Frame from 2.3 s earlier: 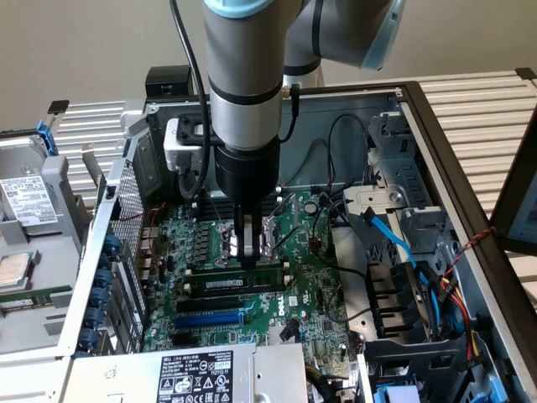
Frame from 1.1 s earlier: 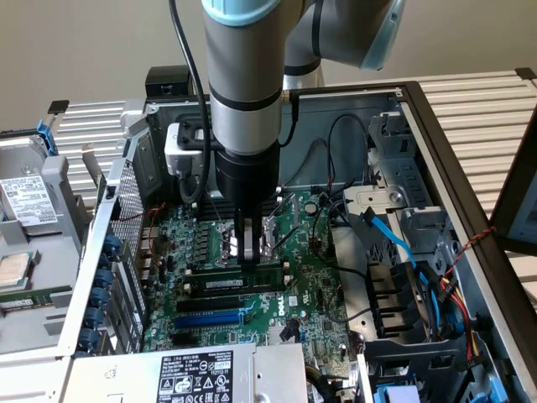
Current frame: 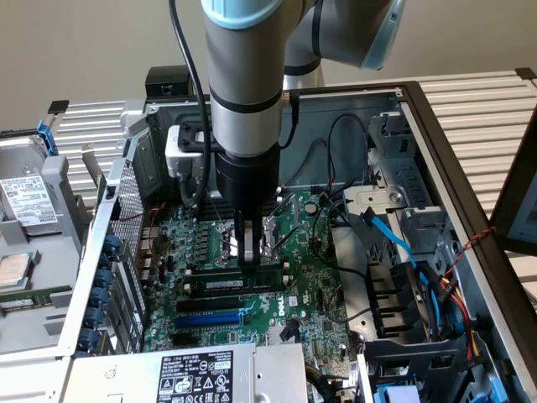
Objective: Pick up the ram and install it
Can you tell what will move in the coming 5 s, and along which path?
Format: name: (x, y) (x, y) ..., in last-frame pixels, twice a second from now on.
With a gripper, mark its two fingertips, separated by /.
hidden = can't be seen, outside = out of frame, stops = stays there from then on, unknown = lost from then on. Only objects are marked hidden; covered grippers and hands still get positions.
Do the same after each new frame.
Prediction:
black robot gripper: (249, 272)/(249, 268) (248, 270)/(248, 266) (244, 270)/(244, 266) (237, 270)/(237, 266) (228, 271)/(228, 267) (224, 272)/(224, 268) stops

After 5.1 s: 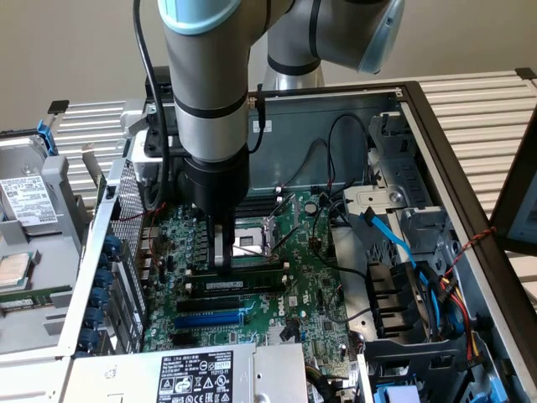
black robot gripper: (224, 275)/(224, 271) (224, 273)/(224, 269) (224, 271)/(224, 267) (223, 269)/(223, 265) (223, 267)/(223, 263) stops

